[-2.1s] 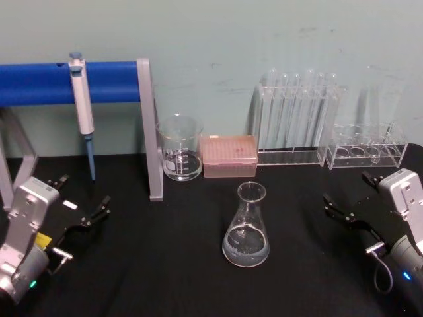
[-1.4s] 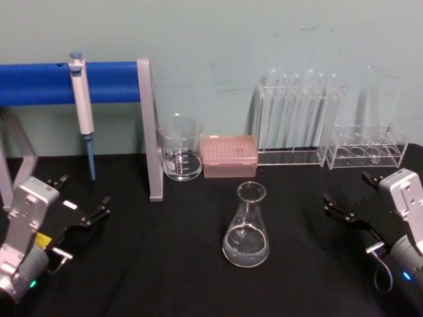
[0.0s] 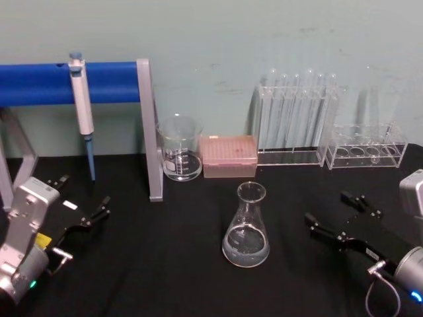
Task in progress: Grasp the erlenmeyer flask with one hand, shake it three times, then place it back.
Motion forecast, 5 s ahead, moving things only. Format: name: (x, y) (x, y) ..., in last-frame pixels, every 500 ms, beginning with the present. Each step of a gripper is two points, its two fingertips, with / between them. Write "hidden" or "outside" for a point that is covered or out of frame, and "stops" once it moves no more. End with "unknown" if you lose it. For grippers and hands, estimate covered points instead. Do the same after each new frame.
robot's right gripper: (309, 217)/(343, 195) (284, 231)/(314, 205) (254, 232)/(283, 206) (238, 218)/(269, 194) (227, 217)/(258, 194) (226, 213)/(257, 190) (228, 210)/(259, 189) (228, 211)/(259, 189) (228, 210)/(258, 189) (234, 205)/(251, 193) (235, 203)/(250, 193)

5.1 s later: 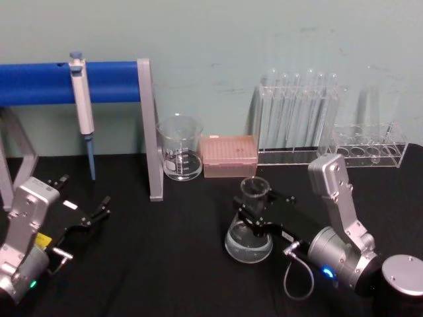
glass Erlenmeyer flask: (250, 223) (262, 195) (263, 191) (226, 206) (202, 218) (219, 211) (259, 193) (292, 185) (285, 185) (255, 190) (224, 200)
robot's right gripper: (237, 200)/(252, 190) (251, 170)/(267, 161) (252, 166)/(268, 157) (214, 179)/(230, 168) (180, 199)/(194, 186) (192, 190)/(206, 178) (249, 166)/(265, 156) (287, 160)/(304, 152) (280, 159)/(297, 151) (244, 163)/(261, 154) (210, 175)/(225, 165)

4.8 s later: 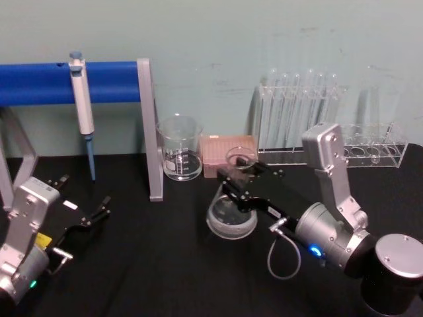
glass Erlenmeyer flask: (234, 195) (209, 207) (219, 202) (239, 192) (275, 188) (277, 186) (250, 191) (217, 204) (196, 213) (204, 209) (221, 201)
robot's right gripper: (221, 171)/(237, 161) (193, 183)/(208, 171) (189, 184)/(203, 172) (224, 168)/(240, 158) (269, 162)/(286, 154) (269, 159)/(286, 151) (238, 165)/(254, 155) (203, 178)/(218, 167) (176, 190)/(191, 177) (190, 185)/(204, 172) (208, 177)/(223, 165)

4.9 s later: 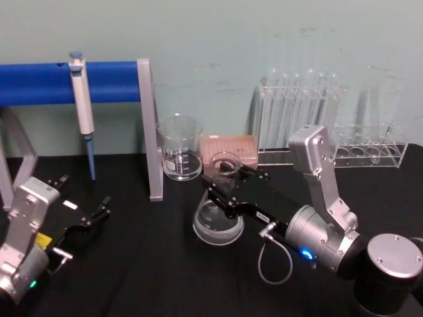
glass Erlenmeyer flask: (220, 201) (224, 200) (227, 201) (228, 210) (227, 223) (227, 228) stops
robot's right gripper: (206, 177)/(221, 166) (212, 175)/(228, 164) (214, 175)/(229, 165) (214, 186)/(230, 175) (213, 200)/(227, 189) (213, 204)/(227, 194) (214, 205)/(228, 195) (213, 206)/(229, 194) (206, 211)/(236, 190) (206, 212)/(238, 190) (229, 221)/(260, 198)

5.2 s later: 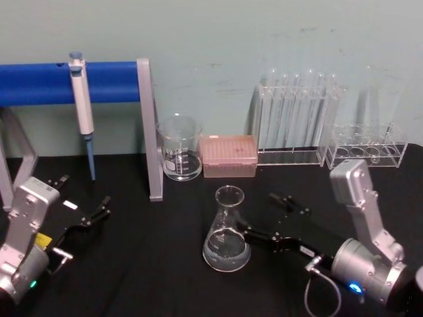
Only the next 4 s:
robot's right gripper: (239, 222)/(270, 198) (266, 195)/(302, 177) (272, 199)/(309, 184) stops

